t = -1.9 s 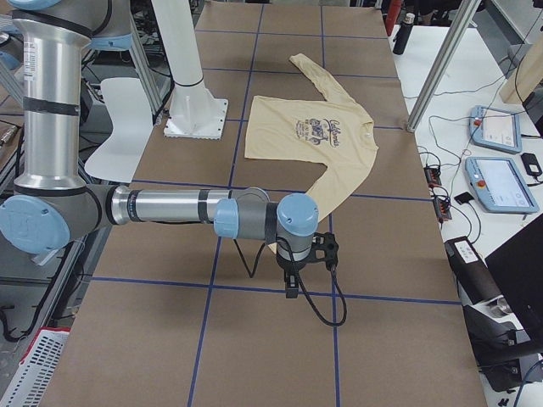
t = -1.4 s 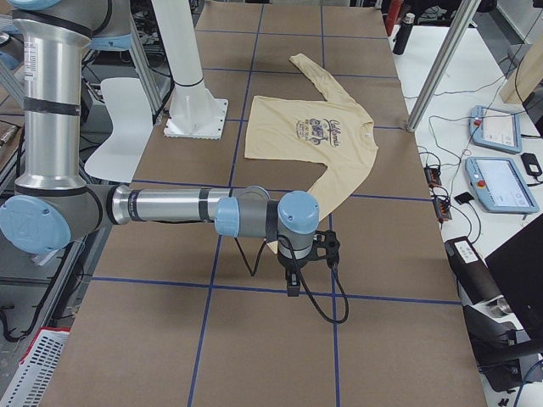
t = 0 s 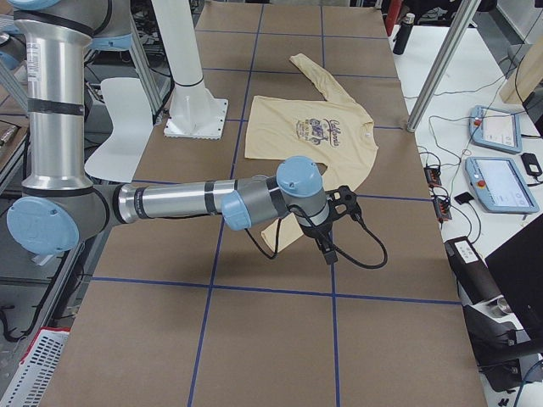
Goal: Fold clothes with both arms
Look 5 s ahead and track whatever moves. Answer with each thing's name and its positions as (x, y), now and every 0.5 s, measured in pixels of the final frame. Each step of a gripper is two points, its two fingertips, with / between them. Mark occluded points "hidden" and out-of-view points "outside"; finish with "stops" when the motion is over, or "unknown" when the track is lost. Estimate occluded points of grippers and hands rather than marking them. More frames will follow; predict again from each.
robot's right gripper: (318, 230)/(331, 257) (322, 198)/(330, 225) (294, 205)/(298, 229) (274, 215)/(277, 237) (270, 220)/(273, 240) (267, 224)/(270, 241) (267, 228)/(270, 242) (269, 232)/(270, 238) (271, 228)/(272, 229) (293, 207)/(293, 208) (329, 153)/(330, 154)

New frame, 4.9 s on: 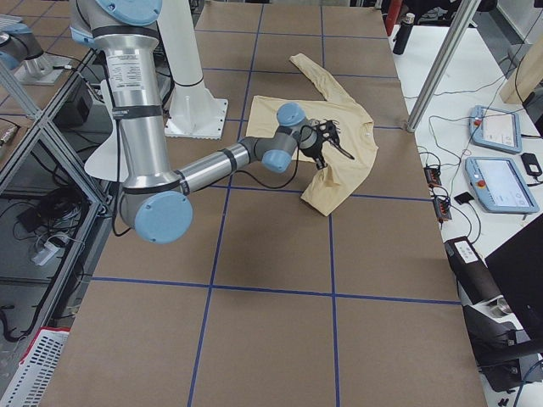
yellow long-sleeve shirt: (321, 137) (319, 133) (318, 130) stops
robot's left gripper: outside outside outside outside outside outside (320, 7)/(314, 14) (309, 29)/(305, 36) (305, 46)/(303, 52) (306, 52)/(304, 57) (305, 52)/(304, 57)
robot's right gripper: (324, 166)/(324, 167) (338, 116)/(338, 117) (340, 91)/(340, 92) (331, 82)/(331, 86) (330, 74)/(331, 84) (335, 88)/(337, 100) (323, 121)/(329, 135) (310, 162)/(320, 178) (299, 184)/(309, 204) stops

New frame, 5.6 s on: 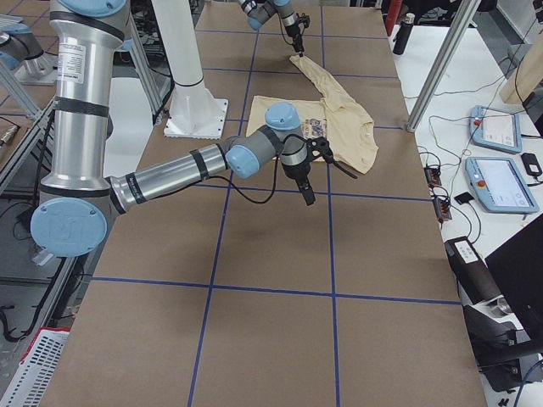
robot's left gripper: (302, 53)/(301, 58) (300, 56)/(299, 60) (300, 57)/(300, 58) (299, 54)/(299, 54) (314, 64)/(314, 64) (331, 77)/(331, 77) (346, 91)/(346, 91) (346, 113)/(347, 114) (340, 127)/(343, 129) (331, 123)/(340, 132) (315, 97)/(315, 106)
robot's right gripper: (300, 183)/(310, 203) (300, 183)/(310, 203) (300, 183)/(310, 203) (301, 183)/(310, 203) (301, 184)/(310, 204) (301, 184)/(310, 204) (302, 183)/(312, 202) (304, 180)/(313, 200) (306, 180)/(315, 200) (306, 177)/(314, 197) (305, 146)/(310, 164)

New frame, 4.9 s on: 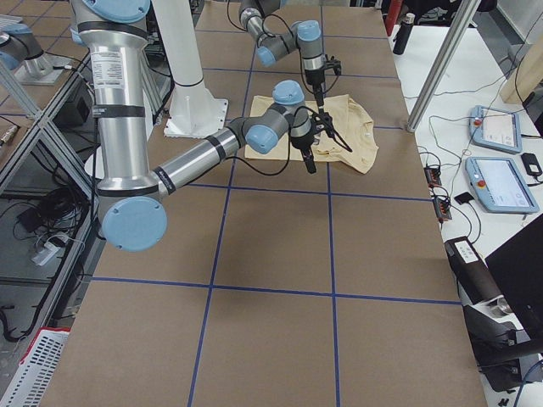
robot's left gripper: (319, 105)/(321, 114) (299, 68)/(296, 76) (282, 68)/(278, 74) (257, 85)/(254, 92) (253, 96)/(252, 100) (259, 94)/(258, 98) (259, 96)/(258, 101) stops
robot's right gripper: (307, 154)/(313, 173) (285, 122)/(286, 139) (262, 118)/(261, 133) (258, 131)/(257, 147) stops

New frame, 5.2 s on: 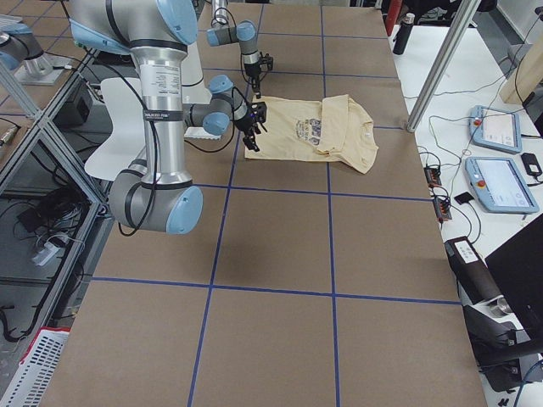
yellow long-sleeve shirt: (314, 132) (314, 132) (314, 132) (314, 132) (314, 132) (314, 132) (312, 130) (310, 127) (306, 125) (299, 126) (292, 128)
robot's left gripper: (259, 99)/(259, 99) (259, 98)/(258, 99) (258, 98)/(258, 98) (258, 98)/(258, 98) (258, 98)/(258, 98) (258, 98)/(258, 98) (258, 98)/(258, 98) (257, 96)/(257, 96) (245, 74)/(245, 74) (234, 59)/(234, 59) (256, 73)/(256, 73)
robot's right gripper: (259, 135)/(258, 151) (255, 144)/(254, 158) (254, 151)/(253, 162) (254, 152)/(253, 160) (252, 150)/(251, 158) (251, 151)/(250, 159) (251, 152)/(250, 158) (251, 145)/(251, 145) (237, 119)/(237, 119) (217, 106)/(217, 107) (254, 113)/(254, 113)

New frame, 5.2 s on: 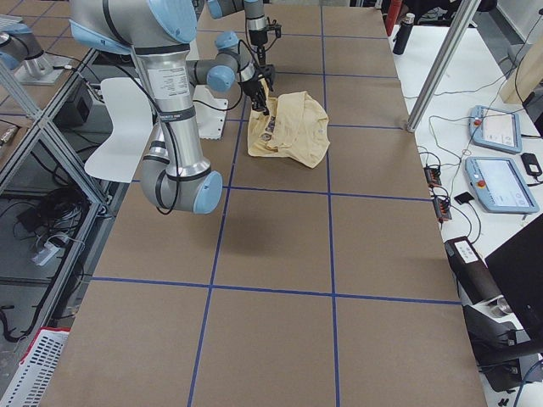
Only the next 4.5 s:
robot's left gripper: (264, 73)/(264, 73) (289, 63)/(289, 63) (306, 75)/(306, 75) (315, 84)/(315, 84) (316, 80)/(316, 85) (303, 68)/(300, 76) (281, 81)/(278, 88) (274, 92)/(272, 100) (274, 98)/(273, 103) (275, 99)/(275, 99)
robot's right gripper: (267, 115)/(267, 115) (295, 123)/(295, 123) (310, 135)/(310, 136) (319, 147)/(319, 147) (323, 140)/(323, 145) (321, 130)/(323, 145) (316, 138)/(319, 155) stops

